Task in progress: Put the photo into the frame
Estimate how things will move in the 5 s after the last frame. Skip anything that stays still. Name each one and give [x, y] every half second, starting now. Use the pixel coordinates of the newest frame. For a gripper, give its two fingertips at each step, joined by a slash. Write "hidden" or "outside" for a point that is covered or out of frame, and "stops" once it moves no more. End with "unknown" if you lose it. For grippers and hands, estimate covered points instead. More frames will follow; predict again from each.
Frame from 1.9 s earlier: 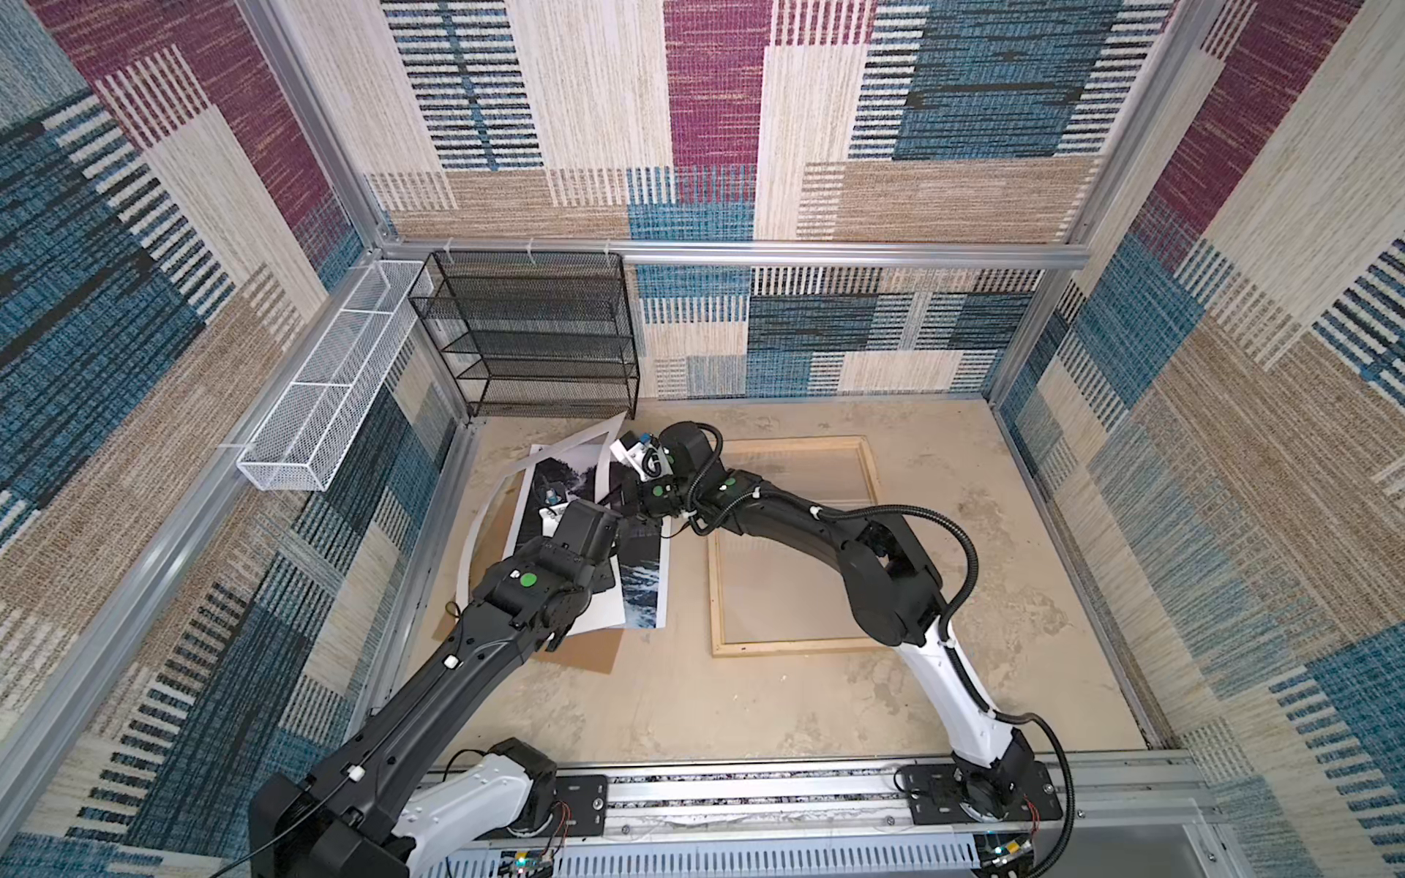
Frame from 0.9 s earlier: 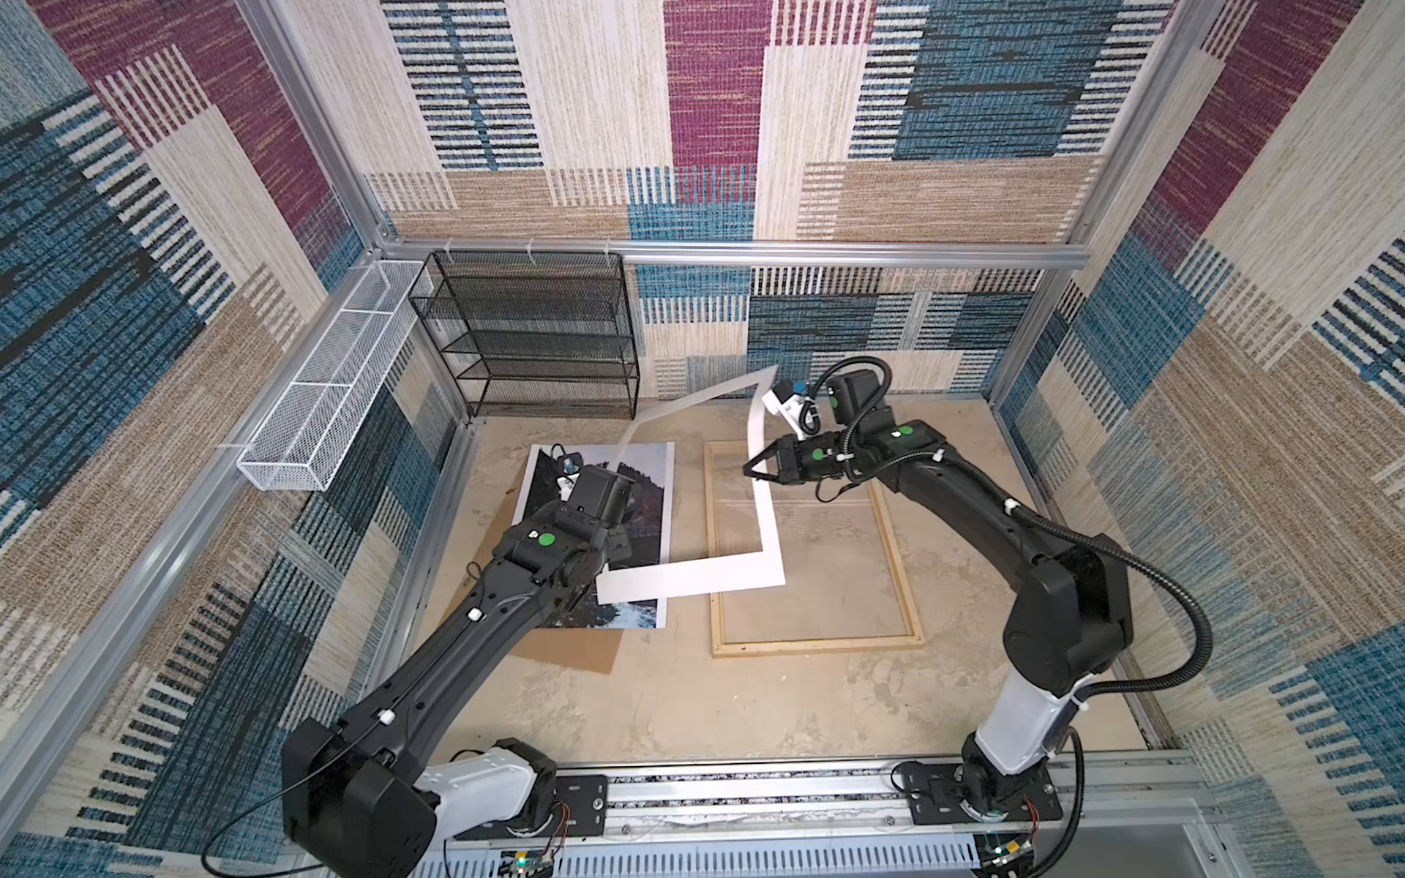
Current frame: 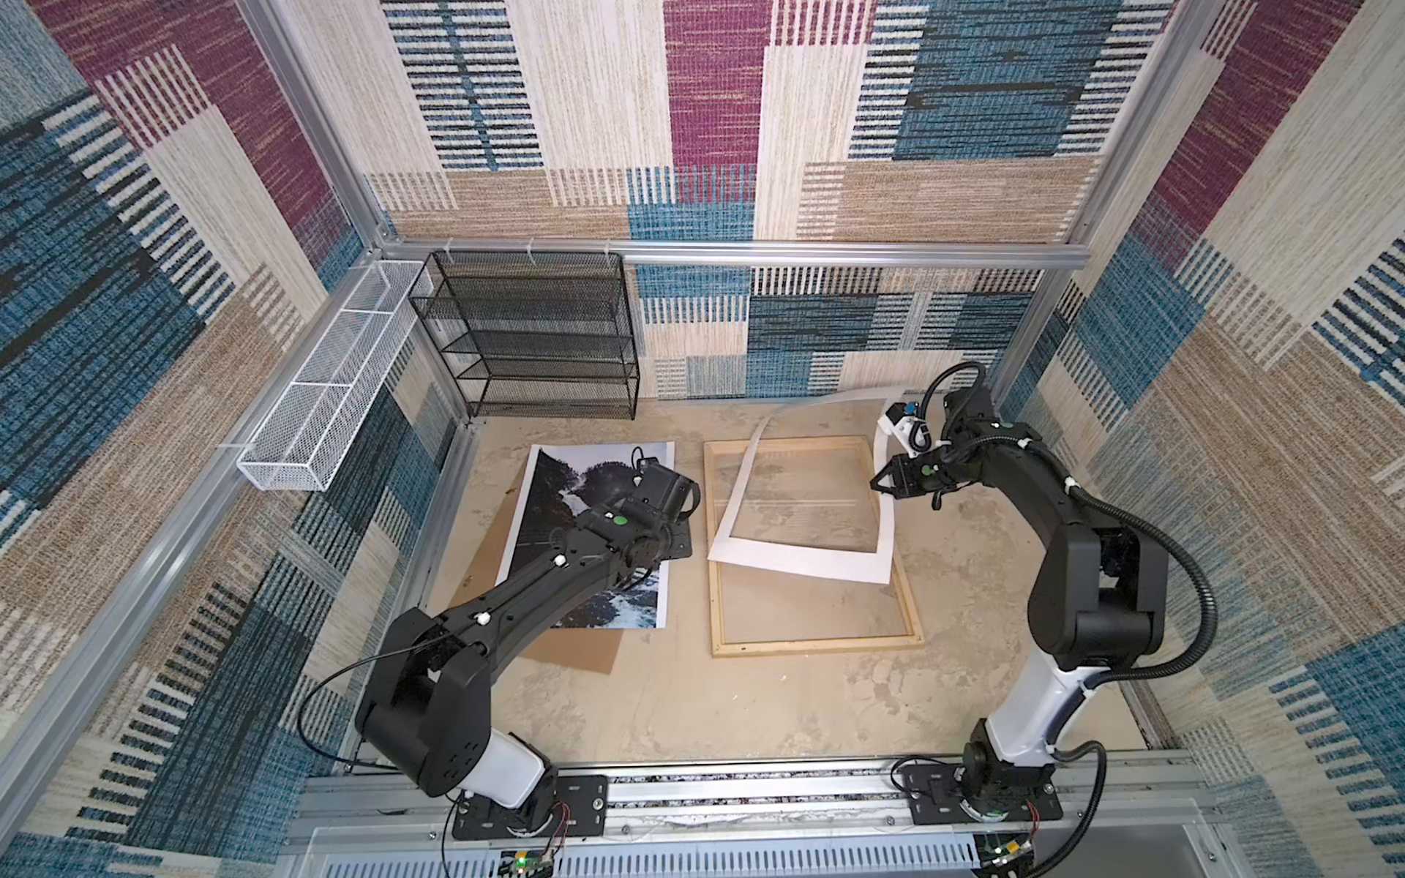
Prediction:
white mat border: [814, 485] [817, 507] [817, 522] [816, 520] [810, 528] [806, 537] stops
robot's left gripper: [661, 535]/[673, 534] [687, 540]/[700, 539] [696, 547]/[708, 547] [712, 547]/[725, 547] [690, 549]/[703, 549] [687, 552]/[700, 551] [691, 555]/[704, 554] [692, 554]/[706, 552] [699, 558]/[712, 557] [673, 522]/[694, 524] [654, 514]/[676, 521]
robot's right gripper: [874, 484]/[874, 484] [886, 514]/[886, 514] [883, 532]/[883, 532] [887, 529]/[888, 529] [871, 537]/[871, 537] [863, 542]/[863, 542] [868, 545]/[883, 540] [873, 529]/[901, 521] [885, 496]/[917, 490] [855, 472]/[885, 472] [852, 475]/[881, 476]

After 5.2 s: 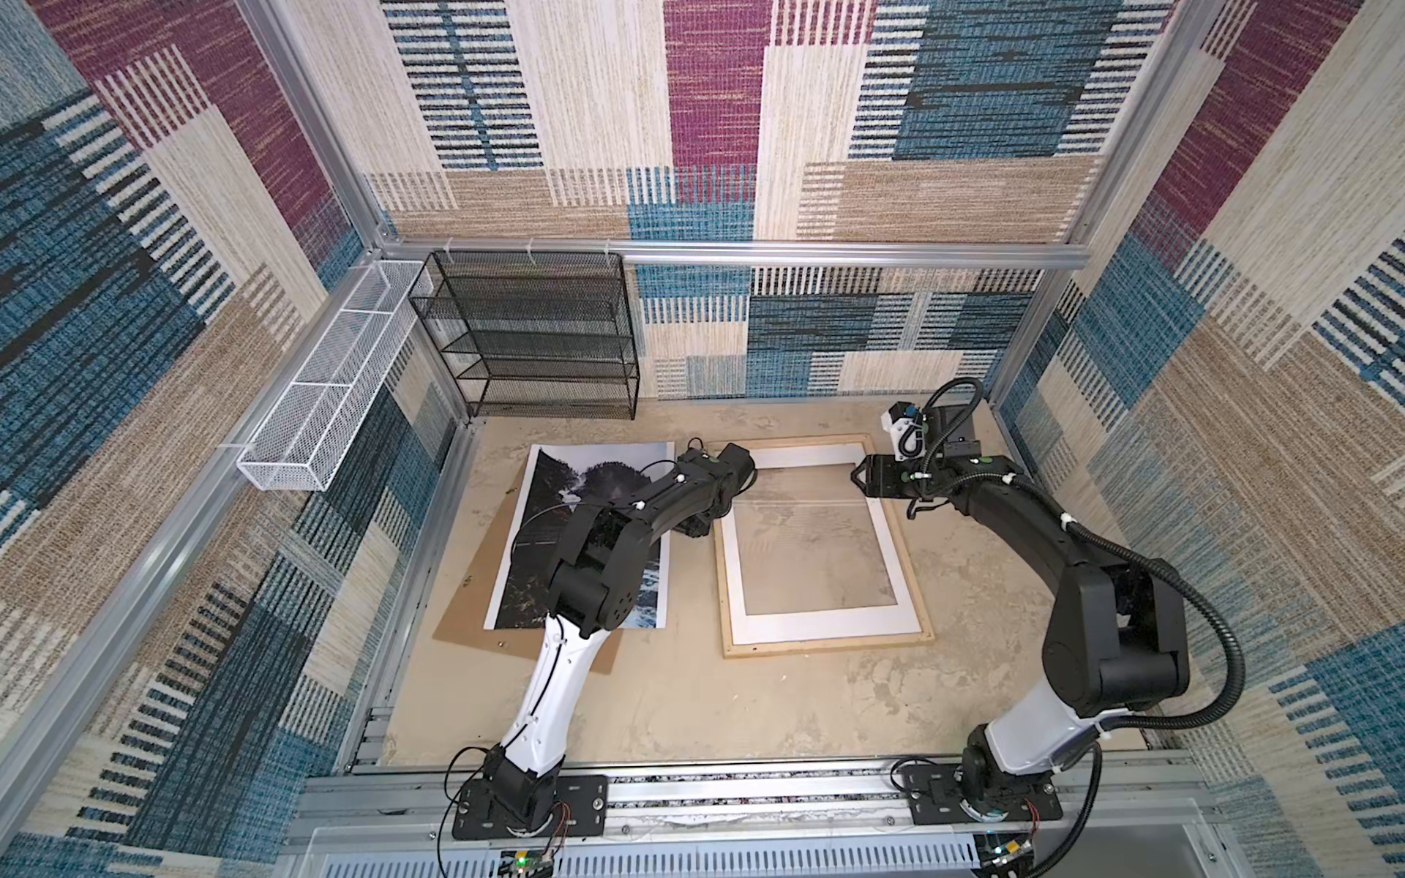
waterfall photo print: [591, 533] [586, 533] [596, 534] [606, 535] [635, 527] [699, 505] [790, 531] [804, 555] [805, 561] [806, 556] [806, 549]
robot's left gripper: [651, 515]/[673, 522] [654, 518]/[666, 522] [661, 522]/[662, 522] [673, 514]/[674, 515] [690, 481]/[691, 481] [748, 426]/[749, 426] [733, 417]/[733, 417] [787, 473]/[793, 473] [826, 556]/[850, 567] [846, 579]/[875, 598] [847, 579]/[864, 590]
robot's right gripper: [853, 476]/[883, 477] [854, 476]/[884, 477] [856, 474]/[885, 475] [857, 474]/[886, 475] [852, 474]/[880, 475] [851, 485]/[878, 488] [860, 483]/[886, 490] [855, 488]/[879, 495] [854, 501]/[877, 509] stops

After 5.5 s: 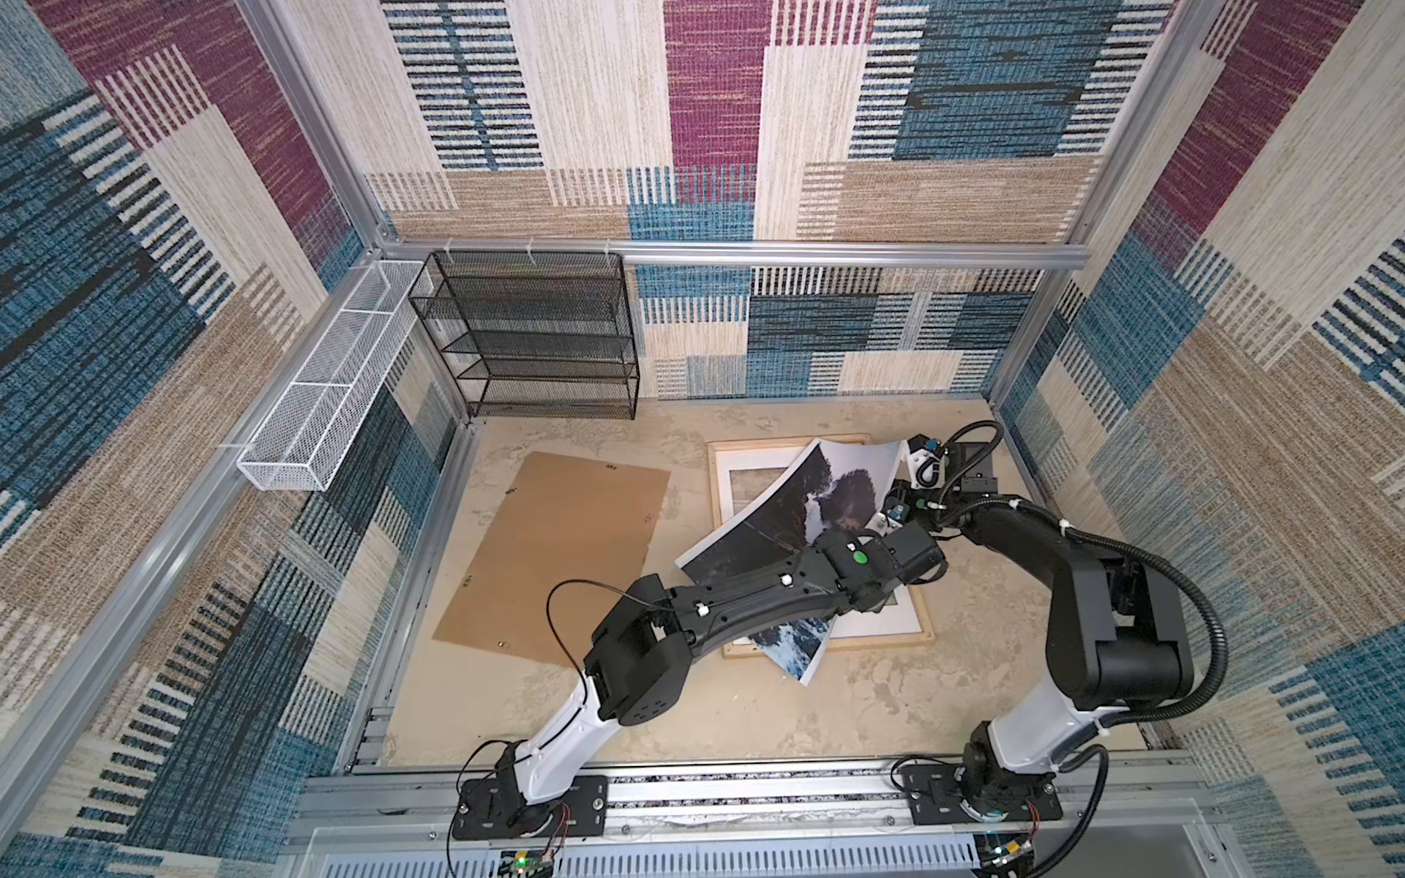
waterfall photo print: [806, 542] [861, 487] [806, 509] [797, 522] [754, 524] [724, 526] [716, 527] [719, 523] [774, 505] [797, 508] [809, 517]
robot's left gripper: [852, 562]/[853, 563] [886, 480]/[887, 480] [752, 482]/[753, 482] [726, 507]/[727, 507] [683, 521]/[684, 521] [648, 524]/[649, 525] [645, 527]/[646, 527] [648, 527]/[648, 527] [697, 512]/[698, 512] [742, 513]/[743, 513] [747, 523]/[748, 523]
robot's right gripper: [858, 497]/[882, 506] [931, 477]/[957, 490] [938, 476]/[963, 490] [897, 487]/[919, 499] [830, 505]/[851, 514] [791, 509]/[811, 515] [769, 514]/[785, 519] [773, 511]/[774, 511] [830, 487]/[830, 487] [883, 504]/[883, 504] [891, 517]/[892, 517]

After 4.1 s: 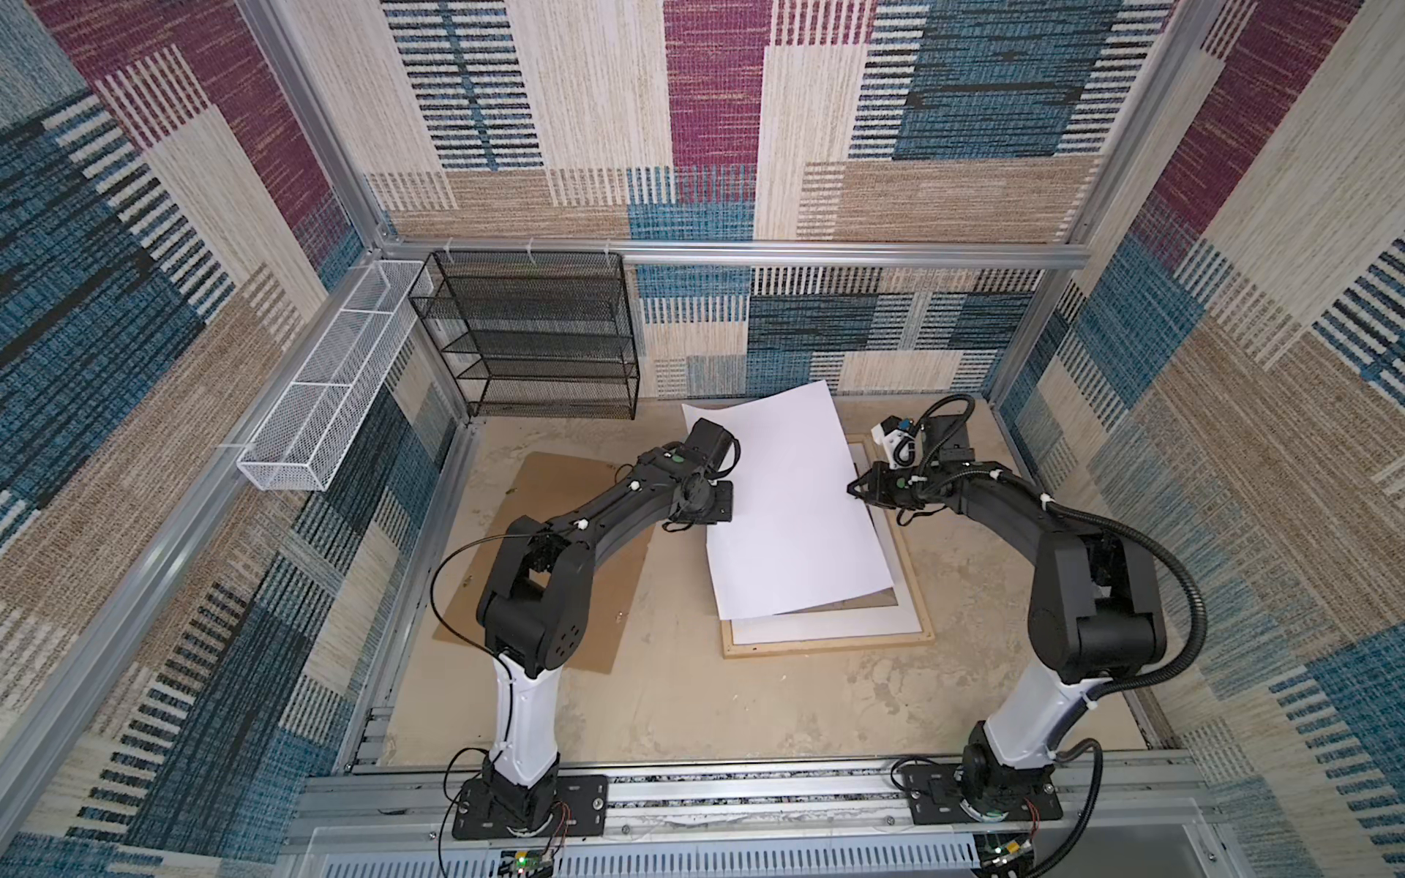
waterfall photo print: [788, 500] [800, 510] [812, 519] [820, 527] [816, 528] [814, 533] [816, 533] [821, 533] [821, 526] [817, 503] [804, 514]
robot's left gripper: [712, 511]/[712, 511] [745, 515]/[746, 515] [747, 524]/[748, 524] [716, 523]/[736, 523] [676, 520]/[699, 519] [675, 515]/[697, 515] [674, 517]/[696, 517] [680, 520]/[701, 520] [698, 524]/[719, 524] stops
robot's right gripper: [850, 488]/[850, 488] [888, 509]/[888, 509] [891, 518]/[891, 518] [889, 524]/[890, 524] [887, 519]/[887, 519] [884, 521]/[885, 521] [886, 528]/[886, 528] [885, 524]/[885, 524] [881, 518]/[882, 517] [880, 500]/[880, 500] [862, 500]/[862, 500]

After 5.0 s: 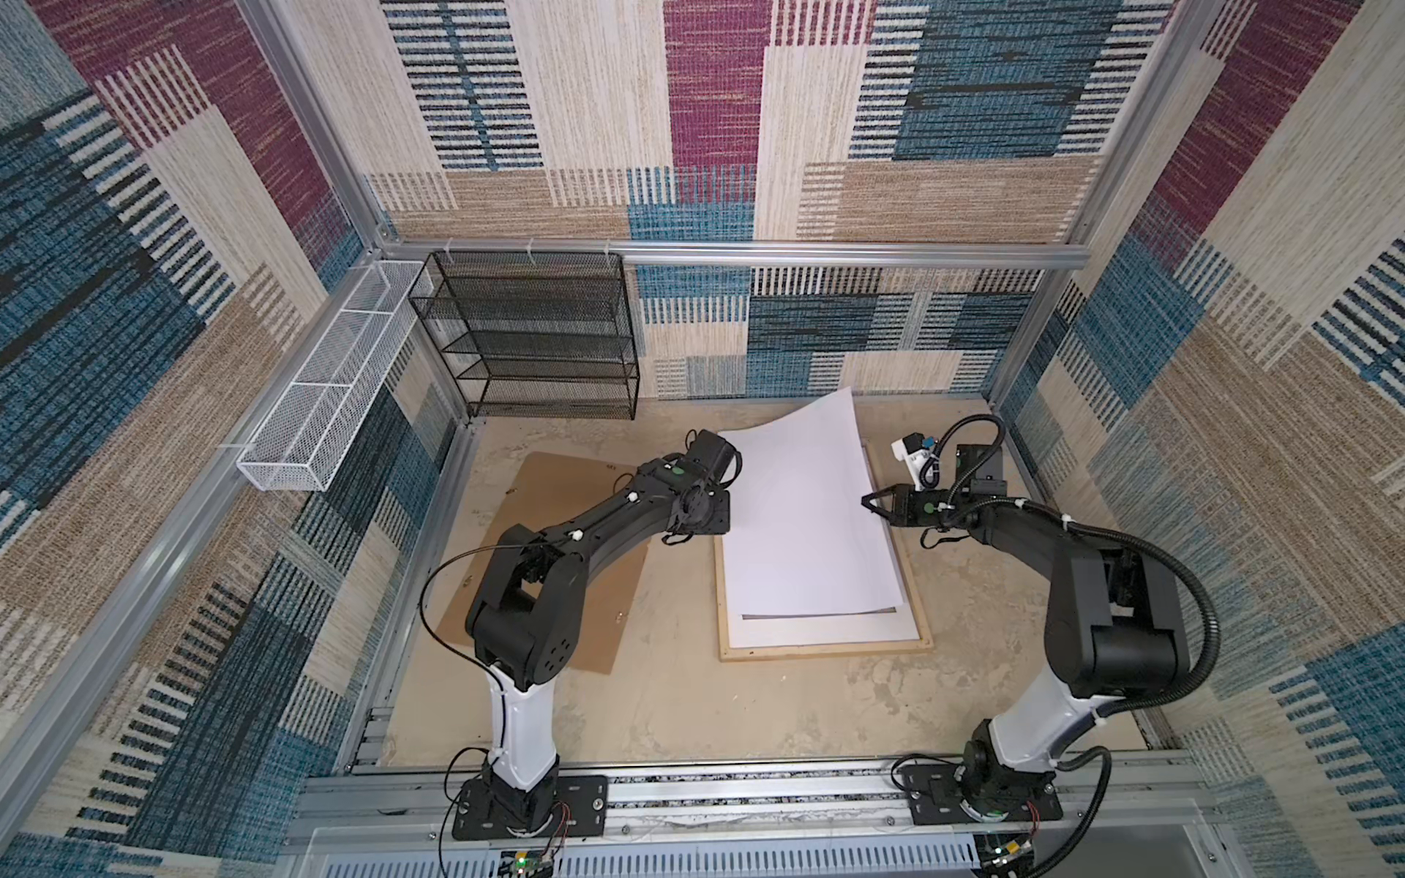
robot's left gripper: [696, 520]/[718, 519] [694, 515]/[715, 514] [694, 524]/[715, 523] [705, 536]/[723, 535] [712, 533]/[718, 533] [710, 517]/[717, 516] [710, 517]/[717, 516] [710, 517]/[717, 516] [697, 523]/[717, 519] [644, 514]/[669, 512] [582, 578]/[605, 573]
robot's right gripper: [862, 500]/[862, 500] [863, 514]/[863, 514] [873, 522]/[874, 522] [874, 523]/[875, 523] [873, 528]/[874, 528] [872, 528]/[873, 528] [868, 530]/[869, 530] [869, 530]/[887, 532] [893, 512]/[922, 516] [803, 482]/[828, 482] [692, 524]/[716, 517]

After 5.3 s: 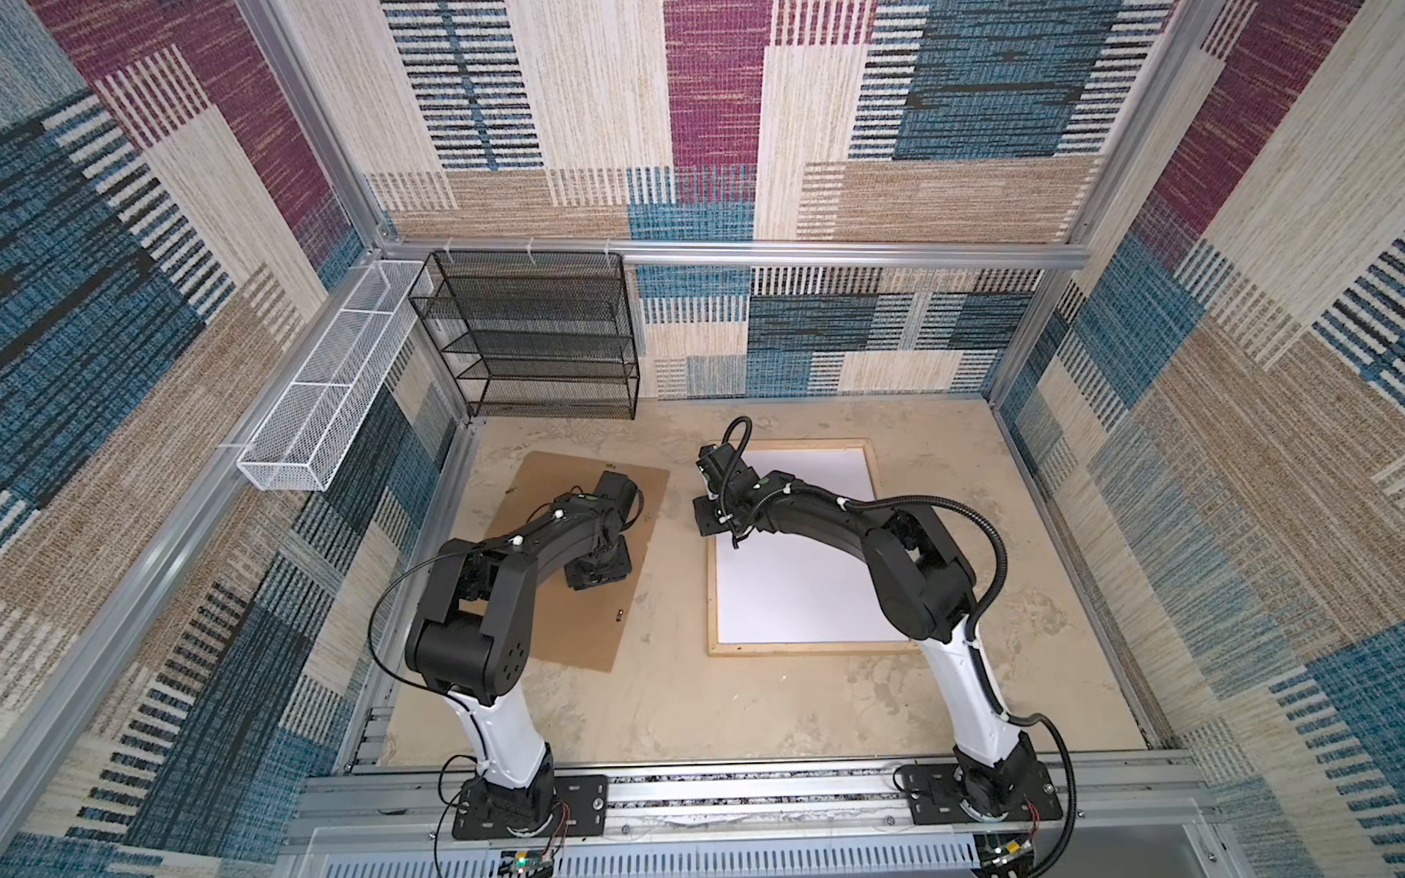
waterfall photo print: [801, 540] [808, 540] [848, 517] [882, 523] stops
wooden picture frame: [801, 540] [808, 540] [848, 517] [882, 523] stops
brown backing board: [562, 553] [580, 547] [624, 530] [685, 529] [687, 558] [685, 558] [685, 556] [685, 549] [692, 549] [695, 545] [700, 540]
robot's left gripper: [586, 583]/[607, 577] [609, 577]/[629, 572] [649, 561]/[668, 558] [721, 559]/[738, 553] [693, 569]/[717, 564] [584, 607]/[610, 599] [587, 620]/[611, 610] [604, 628]/[627, 618] [598, 628]/[627, 616] [586, 636]/[615, 626] [596, 626]/[625, 617]
robot's right gripper: [697, 518]/[718, 513] [715, 514]/[728, 511] [768, 507]/[775, 505] [793, 505]/[804, 503] [787, 503]/[813, 499] [750, 544]/[782, 540] [733, 538]/[762, 536] [722, 497]/[749, 493] [740, 502]/[767, 495] [764, 610]/[794, 604] [766, 628]/[798, 625]

